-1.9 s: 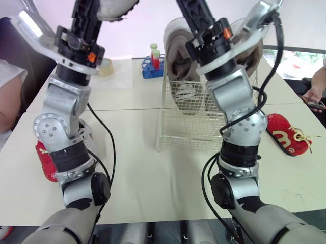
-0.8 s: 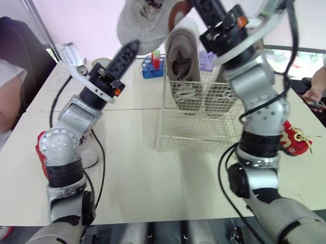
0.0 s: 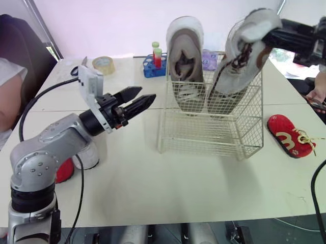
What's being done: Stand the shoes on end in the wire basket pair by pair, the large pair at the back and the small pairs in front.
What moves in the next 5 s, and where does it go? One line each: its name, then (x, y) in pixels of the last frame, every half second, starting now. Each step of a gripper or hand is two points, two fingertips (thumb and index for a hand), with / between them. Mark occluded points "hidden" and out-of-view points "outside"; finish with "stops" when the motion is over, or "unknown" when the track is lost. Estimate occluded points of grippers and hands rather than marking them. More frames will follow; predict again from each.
small white sneaker: (244, 53) (233, 84) (223, 108) (220, 116) (222, 118) (222, 118) (221, 118) (222, 117) (223, 116) (224, 115) (229, 107)
small red sneaker: (56, 157) (57, 156) (59, 155) (59, 155) (59, 155) (59, 155) (59, 155) (59, 155) (59, 155) (59, 155) (62, 153)
left gripper: (142, 88)/(156, 95) (143, 86)/(157, 92) (144, 85)/(157, 91) (139, 85)/(152, 91) (133, 85)/(146, 90) (137, 88)/(150, 93) (140, 91)/(155, 96) (150, 94)/(164, 101) (162, 97)/(175, 107) (174, 101)/(186, 113) (178, 100)/(191, 112)
right gripper: (266, 28)/(261, 39) (248, 64)/(244, 73) (242, 84)/(236, 95) (247, 82)/(238, 100) (246, 85)/(237, 105) (249, 90)/(240, 109) (252, 95)/(244, 112) (250, 98)/(243, 110) (247, 99)/(242, 107) (243, 101)/(240, 104) (243, 94)/(242, 99)

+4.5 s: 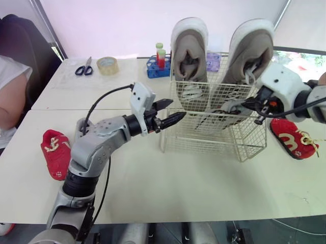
small white sneaker: (224, 115) (229, 107) (236, 106) (236, 107) (235, 107) (232, 106) (231, 105) (230, 105) (231, 105) (232, 106) (234, 106)
small white sneaker: (88, 143) (91, 141) (92, 141) (92, 141) (91, 141) (87, 143) (86, 144) (85, 144) (83, 144) (96, 112) (132, 51)
left gripper: (174, 101)/(186, 113) (178, 100)/(191, 112) (179, 100)/(192, 111) (180, 100)/(193, 111) (160, 96)/(175, 105) (112, 87)/(131, 92) (79, 102)/(90, 107) (77, 116)/(81, 120) (80, 125)/(84, 129) (91, 95)/(94, 98) (123, 29)/(129, 34)
right gripper: (243, 101)/(240, 104) (243, 94)/(242, 99) (251, 95)/(250, 100) (258, 88)/(256, 102) (253, 76)/(247, 103) (218, 85)/(214, 111) (203, 105)/(204, 136) (196, 119)/(198, 150) (195, 121)/(194, 151) (205, 118)/(200, 146) (222, 117)/(216, 141)

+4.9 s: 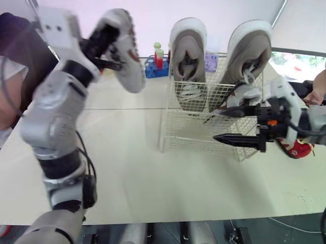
small white sneaker: (233, 105) (236, 107) (237, 108) (238, 108) (238, 108) (238, 108) (237, 108) (237, 108) (238, 107) stops
small white sneaker: (124, 50) (166, 54) (179, 64) (191, 70) (198, 70) (199, 78) (196, 95) (194, 101) stops
left gripper: (114, 27)/(119, 32) (160, 37)/(167, 42) (170, 49)/(175, 53) (185, 58)/(190, 62) (191, 59)/(197, 64) (193, 70)/(199, 74) (188, 84)/(199, 91) (174, 82)/(191, 96) (158, 86)/(175, 102) (160, 96)/(174, 115) (183, 116)/(192, 138)
right gripper: (219, 113)/(213, 137) (235, 132)/(226, 156) (235, 134)/(224, 158) (235, 138)/(223, 161) (235, 140)/(223, 163) (236, 140)/(223, 163) (235, 140)/(223, 163) (231, 137)/(221, 159) (234, 122)/(224, 144) (269, 117)/(259, 129) (309, 136)/(301, 136)
human hand: (304, 100)/(313, 110) (307, 103)/(316, 113) (307, 104)/(317, 114) (308, 104)/(318, 115) (308, 105)/(318, 115) (308, 105)/(318, 115) (307, 104)/(317, 115) (307, 103)/(316, 115) (309, 103)/(317, 114) (311, 103)/(318, 114) (308, 102)/(317, 114)

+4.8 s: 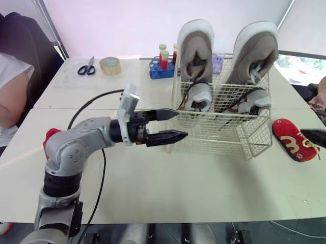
small white sneaker: (241, 108) (238, 107) (235, 106) (234, 106) (232, 106) (230, 105) stops
small white sneaker: (195, 103) (192, 103) (189, 103) (189, 103) (188, 103) (185, 102) (185, 101) stops
small red sneaker: (295, 140) (292, 138) (290, 136) (289, 136) (287, 135) (302, 84) hidden (206, 1) (192, 4) (177, 9) (163, 8)
small red sneaker: (61, 153) (58, 156) (56, 158) (56, 158) (55, 159) (53, 161) (52, 161) (50, 162) stops
left gripper: (180, 113)/(188, 134) (187, 121)/(197, 145) (195, 129)/(207, 156) (192, 131)/(207, 157) (187, 132)/(204, 157) (162, 105)/(175, 124) outside outside (120, 0)/(127, 0) (132, 0)/(138, 2) (130, 0)/(135, 2)
right gripper: (308, 132)/(300, 131) (310, 143)/(303, 143) (313, 155)/(307, 155) (310, 146)/(293, 148) (303, 138)/(282, 140) (312, 87)/(294, 91) outside (214, 0)/(204, 0) (202, 0)/(194, 6) (190, 7)/(182, 16) (191, 7)/(187, 13)
human hand: (309, 103)/(317, 114) (306, 101)/(315, 113) (303, 100)/(313, 112) (303, 100)/(313, 112) (301, 99)/(311, 112) (299, 97)/(310, 109) (299, 96)/(309, 106) outside outside outside outside

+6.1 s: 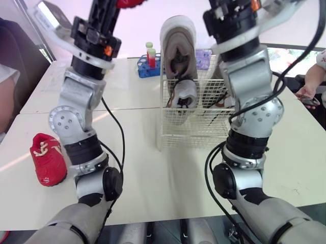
small red sneaker: (131, 1) (162, 9) (194, 18) (222, 62) (244, 98) (234, 114) (226, 121) (225, 122) (223, 122) stops
left gripper: (115, 0)/(122, 0) (133, 32)/(141, 33) (151, 65)/(160, 66) (148, 72)/(156, 76) (145, 79)/(153, 85) (144, 74)/(151, 78) (145, 73)/(152, 77) (133, 72)/(143, 76) (70, 75)/(90, 81) (21, 126)/(28, 131) (34, 144)/(37, 149)
right gripper: (201, 0)/(209, 0) (210, 0)/(211, 0) (219, 0)/(214, 0) (242, 40)/(237, 45) (261, 74)/(256, 83) (248, 95)/(243, 107) (236, 98)/(235, 120) (252, 81)/(248, 110) (213, 66)/(227, 108) (192, 91)/(209, 130) (190, 94)/(205, 132)
human hand: (296, 95)/(307, 106) outside outside outside outside outside (308, 97)/(316, 107) (304, 97)/(313, 107) outside outside outside

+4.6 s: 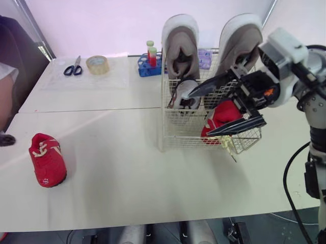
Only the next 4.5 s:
small white sneaker: (231, 103) (230, 103) (232, 103) (235, 104) (238, 105) stops
small white sneaker: (184, 100) (183, 100) (185, 100) (188, 100) (191, 101) stops
small red sneaker: (223, 122) (222, 122) (223, 122) (226, 122) (228, 123) stops
small red sneaker: (48, 160) (47, 161) (44, 152) (99, 63) (138, 66) (173, 72) (191, 82) (195, 87) (197, 90) (198, 93)
left gripper: (11, 137)/(16, 141) (39, 146)/(42, 151) (42, 141)/(44, 143) (86, 51)/(91, 60) (125, 58)/(130, 65) (165, 62)/(168, 68) (185, 72)/(187, 77) (189, 77)/(192, 82) (191, 79)/(194, 84) (193, 82)/(196, 86)
right gripper: (188, 96)/(206, 134) (190, 94)/(205, 132) (193, 93)/(205, 130) (207, 82)/(212, 112) (224, 86)/(221, 109) (234, 90)/(226, 111) (239, 89)/(230, 109) (242, 87)/(232, 107) (245, 85)/(234, 104) (247, 83)/(235, 102)

